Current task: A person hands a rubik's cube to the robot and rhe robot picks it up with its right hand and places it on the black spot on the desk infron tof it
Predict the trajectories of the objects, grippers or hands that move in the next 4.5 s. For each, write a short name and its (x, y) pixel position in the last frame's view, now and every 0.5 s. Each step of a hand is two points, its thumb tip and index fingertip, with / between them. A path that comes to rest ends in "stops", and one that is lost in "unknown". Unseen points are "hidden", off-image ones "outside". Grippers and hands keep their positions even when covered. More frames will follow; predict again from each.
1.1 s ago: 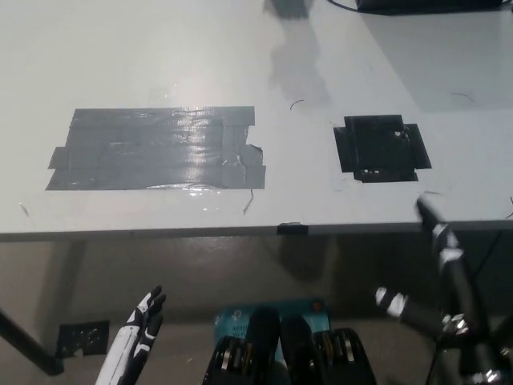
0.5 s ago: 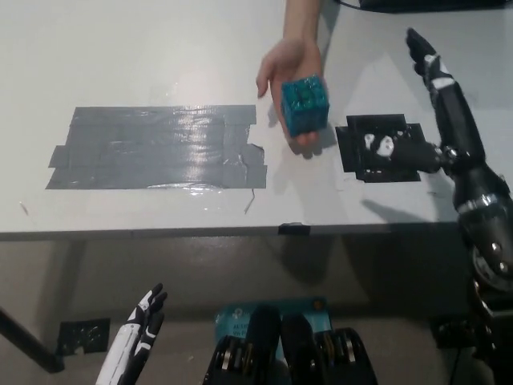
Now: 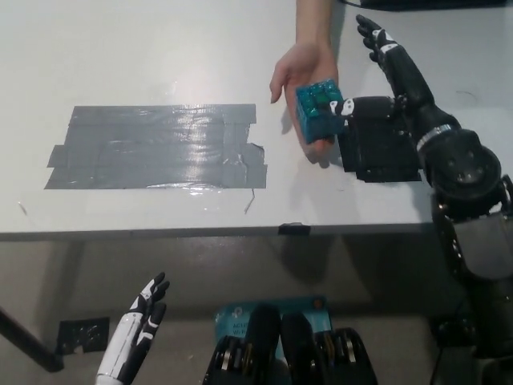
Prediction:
teal rubik's cube: (321, 111) (334, 98) (342, 94) (344, 88) (365, 67) (420, 36) (411, 119) (398, 133) stops
left robot hand: (163, 303)/(163, 273) (166, 300)/(164, 269) (168, 295)/(168, 264) (170, 287)/(169, 256) (170, 280)/(170, 250) (171, 279)/(170, 249) (170, 277)/(170, 248) (171, 275)/(171, 245) (172, 276)/(172, 246) (172, 284)/(172, 255)
right robot hand: (327, 107)/(358, 16) (309, 122)/(339, 40) (309, 117)/(335, 43) (308, 94)/(338, 44) (333, 69)/(363, 22) (388, 31)/(425, 10) (388, 119)/(421, 77) (371, 100)/(417, 43) (372, 75)/(443, 23) (378, 218)/(447, 115)
human hand: (273, 102)/(312, 160) (282, 90)/(315, 138) (294, 84)/(327, 134) (294, 78)/(329, 129) (295, 48)/(320, 98) outside outside outside outside outside

